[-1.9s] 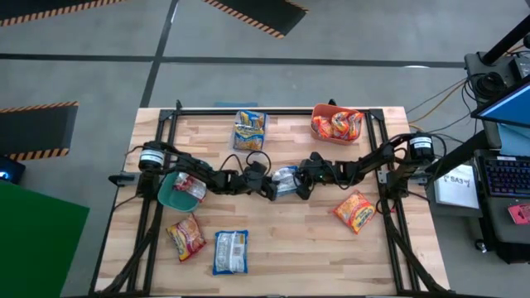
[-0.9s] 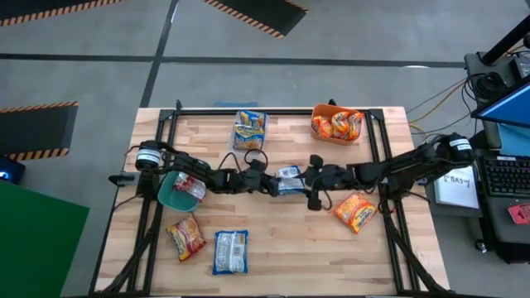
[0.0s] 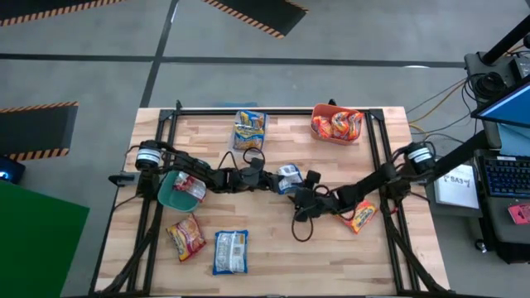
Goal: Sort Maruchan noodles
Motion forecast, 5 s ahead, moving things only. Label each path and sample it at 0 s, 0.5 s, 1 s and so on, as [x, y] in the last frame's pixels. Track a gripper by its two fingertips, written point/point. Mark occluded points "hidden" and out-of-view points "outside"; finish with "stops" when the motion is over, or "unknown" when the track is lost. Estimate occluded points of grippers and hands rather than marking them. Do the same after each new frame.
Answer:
blue noodle packet: [288, 179] [287, 178] [287, 178] [285, 179] [282, 179] [279, 182] [277, 187] [277, 189] [277, 190] stops
robot's left gripper: [283, 176]/[283, 176] [283, 177]/[283, 177] [283, 177]/[284, 177] [284, 176]/[285, 176] [282, 175]/[283, 177] [274, 169]/[279, 176] [270, 175]/[270, 186] [273, 182]/[274, 197] [277, 184]/[277, 195] [277, 189]/[277, 190] [276, 187]/[276, 187]
robot's right gripper: [288, 195]/[291, 184] [285, 185]/[290, 176] [287, 182]/[287, 182] [285, 183]/[285, 183] [284, 183]/[284, 183] [282, 185]/[282, 185] [281, 192]/[281, 192] [281, 190]/[281, 190] [280, 190]/[280, 190] [280, 190]/[280, 189] [284, 193]/[284, 183]

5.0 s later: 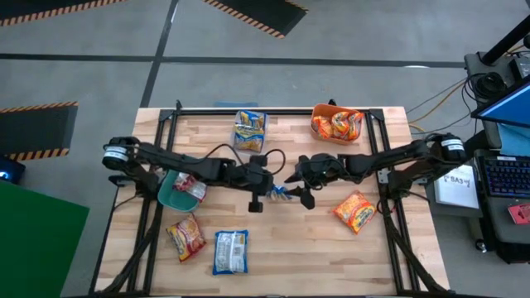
blue noodle packet: [276, 193] [265, 175] [254, 152] [247, 140] [248, 143] stops
orange noodle packet: [355, 212] [355, 212] [355, 212] [355, 212] [355, 212] [355, 212] [355, 212] [355, 212] [355, 212] [354, 212] [332, 205]
robot's left gripper: [276, 187]/[276, 187] [266, 169]/[266, 169] [250, 130]/[250, 130] [249, 130]/[249, 130] [252, 134]/[252, 134] [249, 126]/[249, 131] [247, 127]/[247, 130] [256, 132]/[256, 134] [269, 171]/[269, 173] [270, 175]/[270, 178] [271, 176]/[271, 178]
robot's right gripper: [284, 193]/[284, 183] [294, 185]/[294, 175] [294, 186]/[293, 176] [293, 186]/[293, 175] [293, 186]/[293, 175] [293, 186]/[293, 175] [293, 186]/[293, 175] [302, 190]/[304, 182] [342, 220]/[344, 217] [362, 220]/[362, 220] [320, 210]/[320, 210]

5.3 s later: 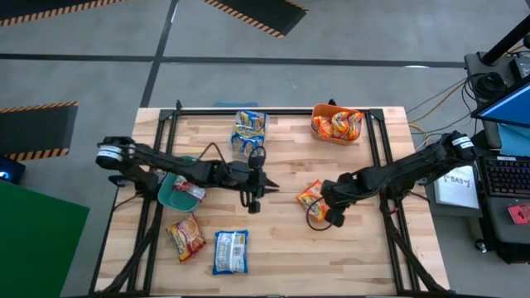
orange noodle packet: [318, 200] [313, 197] [309, 193] [305, 190] stops
robot's left gripper: [278, 187]/[278, 189] [285, 191]/[285, 193] [290, 194]/[290, 196] [295, 199]/[295, 201] stops
robot's right gripper: [330, 208]/[330, 208] [326, 188]/[326, 188] [324, 185]/[324, 185] [319, 180]/[319, 179] [317, 185]/[323, 179] [313, 191]/[321, 185] [309, 187]/[315, 182] [309, 186]/[315, 181] [306, 186]/[313, 181] [298, 189]/[304, 183] [299, 188]/[303, 185]

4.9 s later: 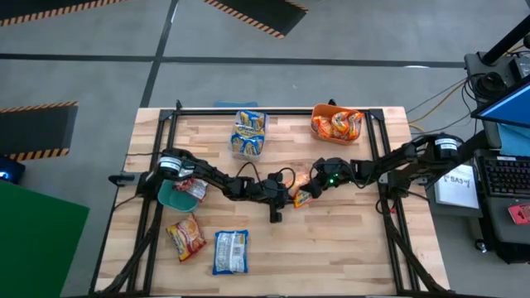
orange noodle packet: [301, 189] [301, 187] [299, 183] [305, 159] [318, 133] [334, 124] [337, 125] [334, 127] stops
robot's left gripper: [293, 200]/[293, 202] [294, 198]/[294, 200] [286, 189]/[286, 191] [266, 170]/[266, 173] [257, 164]/[258, 167] [260, 158]/[260, 161] [262, 148]/[262, 150] [265, 145]/[265, 147] [265, 145]/[266, 147] [265, 145]/[266, 147] [266, 151]/[266, 153]
robot's right gripper: [299, 189]/[303, 185] [300, 186]/[301, 186] [300, 181]/[300, 181] [304, 157]/[304, 157] [319, 127]/[321, 126] [340, 105]/[342, 105] [336, 112]/[337, 112] [331, 119]/[333, 119] [328, 120]/[330, 119] [327, 122]/[329, 121] [325, 123]/[331, 120]

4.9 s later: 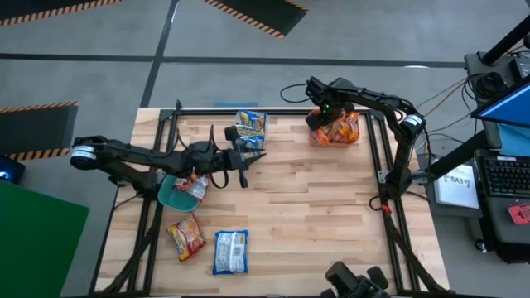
robot's left gripper: [266, 150]/[266, 152] [266, 153]/[267, 155] [268, 158]/[268, 160] [268, 161]/[268, 163] [267, 169]/[267, 171] [235, 223]/[235, 225] [202, 246]/[203, 248] [197, 239]/[205, 246] [192, 237]/[201, 245] [200, 242]/[201, 244] [210, 228]/[210, 228]
robot's right gripper: [325, 123]/[330, 121] [325, 114]/[335, 110] [310, 132]/[316, 124] [314, 163]/[317, 153] [319, 164]/[320, 153] stops

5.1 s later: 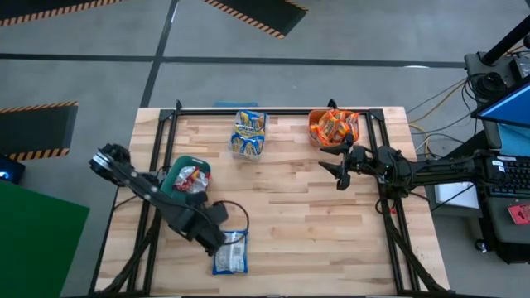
red and yellow noodle packet: hidden hidden [239, 214] [242, 212] [246, 208] [251, 204] [253, 202] stops
robot's left gripper: [214, 221]/[214, 221] [219, 189]/[219, 189] [229, 195]/[229, 195] [240, 210]/[240, 210] [253, 197]/[253, 197] [242, 200]/[242, 200] [241, 201]/[241, 201] [242, 201]/[242, 201] [241, 196]/[242, 199] [238, 190]/[243, 198] [239, 191]/[248, 197]
robot's right gripper: [319, 161]/[320, 150] [317, 162]/[318, 151] [312, 163]/[315, 153] [312, 163]/[314, 153] [312, 163]/[314, 153] [305, 163]/[310, 157] [287, 179]/[291, 172] [271, 187]/[273, 182] [264, 190]/[265, 187] [259, 194]/[259, 194] [263, 196]/[263, 196]

